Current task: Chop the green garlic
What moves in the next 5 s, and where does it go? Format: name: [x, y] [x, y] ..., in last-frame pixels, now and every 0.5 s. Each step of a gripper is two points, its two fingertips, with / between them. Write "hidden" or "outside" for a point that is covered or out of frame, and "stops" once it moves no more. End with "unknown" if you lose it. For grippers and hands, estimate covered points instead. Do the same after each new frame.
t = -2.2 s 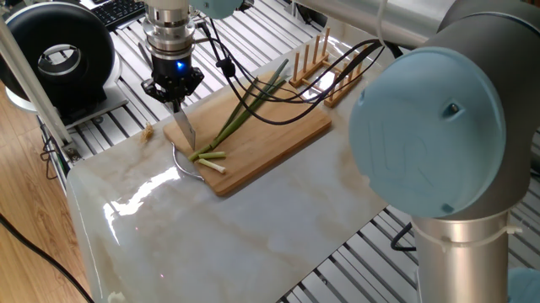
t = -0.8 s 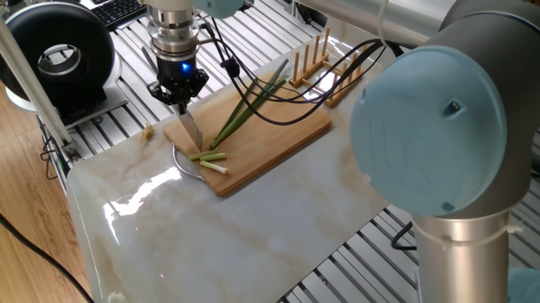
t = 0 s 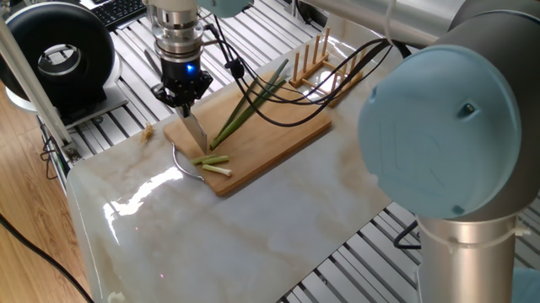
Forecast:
steel cleaver: [186, 117] [185, 116] [183, 112] [174, 115] [174, 124] [178, 132] [185, 142] [189, 151] [191, 153] [196, 154] [197, 153]
gripper: [185, 113]/[185, 113] [189, 115]/[189, 115] [187, 110]/[188, 110] [176, 110]/[177, 110] [173, 123]/[174, 123] [182, 138]/[183, 138] [186, 145]/[186, 145] [190, 149]/[191, 149] [192, 152]/[192, 152] [197, 153]/[198, 152] [201, 151]/[201, 151]

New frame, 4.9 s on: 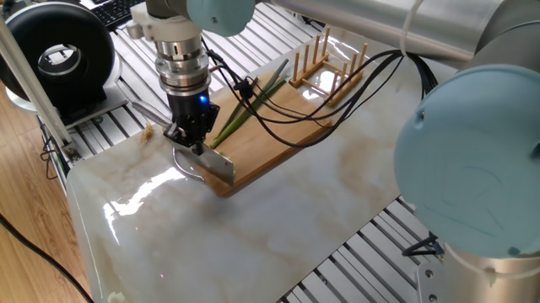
white garlic piece: [220, 169] [224, 167] [226, 167] [227, 167] [227, 167] [227, 166] [227, 164] [227, 163] [227, 161] stops
gripper: [200, 152]/[200, 152] [201, 150]/[202, 150] [200, 152]/[200, 151] [204, 146]/[204, 146] [206, 144]/[206, 143] [209, 149]/[209, 149] [212, 153]/[212, 152] [212, 155]/[212, 154] [211, 148]/[211, 147] [213, 148]/[213, 148] [216, 151]/[216, 150]

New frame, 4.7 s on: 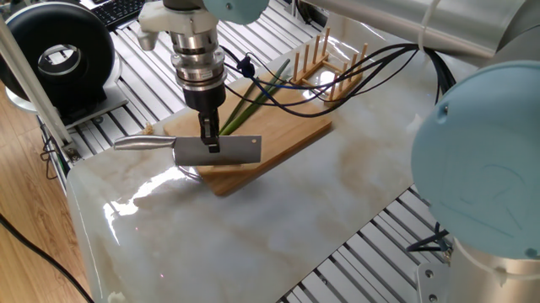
steel cleaver: [202, 150] [204, 149] [206, 148] [202, 149] [199, 143] [194, 140] [192, 139] [192, 139] [191, 139] [193, 140] [196, 141]
gripper: [215, 151]/[215, 150] [217, 149]/[217, 148] [218, 146]/[218, 146] [213, 152]/[213, 152] [206, 143]/[206, 143] [197, 139]/[198, 139] [194, 138]/[194, 138] [192, 136]/[193, 136] [192, 137]/[192, 137] [194, 137]/[195, 137] [198, 139]/[198, 138]

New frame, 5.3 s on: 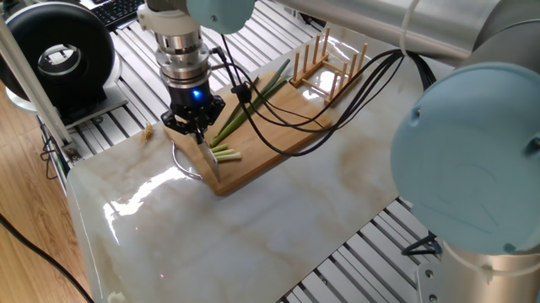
steel cleaver: [199, 143] [202, 145] [206, 147] [210, 148] [215, 147] stops
white garlic piece: [227, 157] [227, 157] [229, 157] [231, 157] [236, 156] stops
pale green garlic piece: [222, 153] [223, 153] [224, 153] [227, 153] [230, 152] stops
green garlic piece: [218, 149] [219, 149] [220, 149] [222, 148] [226, 147] [228, 148] stops
gripper: [201, 140]/[201, 140] [204, 141]/[204, 141] [207, 144]/[207, 144] [211, 146]/[211, 145] [216, 145]/[217, 145] [221, 145]/[221, 145] [225, 145]/[225, 145] [222, 147]/[222, 147] [220, 149]/[220, 149] [217, 148]/[217, 147] [215, 145]/[216, 145]

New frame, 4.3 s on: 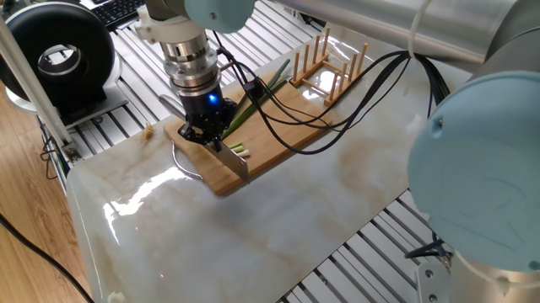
steel cleaver: [217, 149] [217, 148] [217, 146] [217, 145] [220, 144] [219, 143] [217, 143] [215, 134] [214, 119] [216, 104] [216, 100]
gripper: [219, 149]/[219, 148] [215, 146]/[216, 146] [216, 145]/[216, 145] [219, 144]/[219, 144] [222, 144]/[223, 143] [225, 144]/[226, 143] [223, 144]/[223, 143] [215, 139]/[216, 138] [218, 120]/[218, 119] [220, 102]/[221, 101] [218, 94]/[219, 94]

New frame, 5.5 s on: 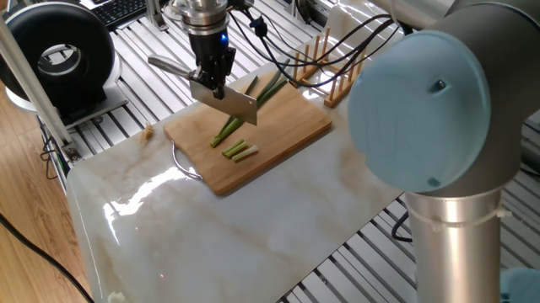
steel cleaver: [216, 97] [220, 96] [223, 96] [221, 99] [220, 102] [219, 104] [219, 104] [221, 105] [222, 107] stops
gripper: [220, 97]/[221, 96] [222, 99]/[223, 99] [226, 96]/[227, 95] [224, 96]/[224, 96] [223, 100]/[223, 100] [223, 104]/[224, 104] [222, 104]/[223, 104] [223, 105]/[223, 104] [225, 107]/[226, 107] stops

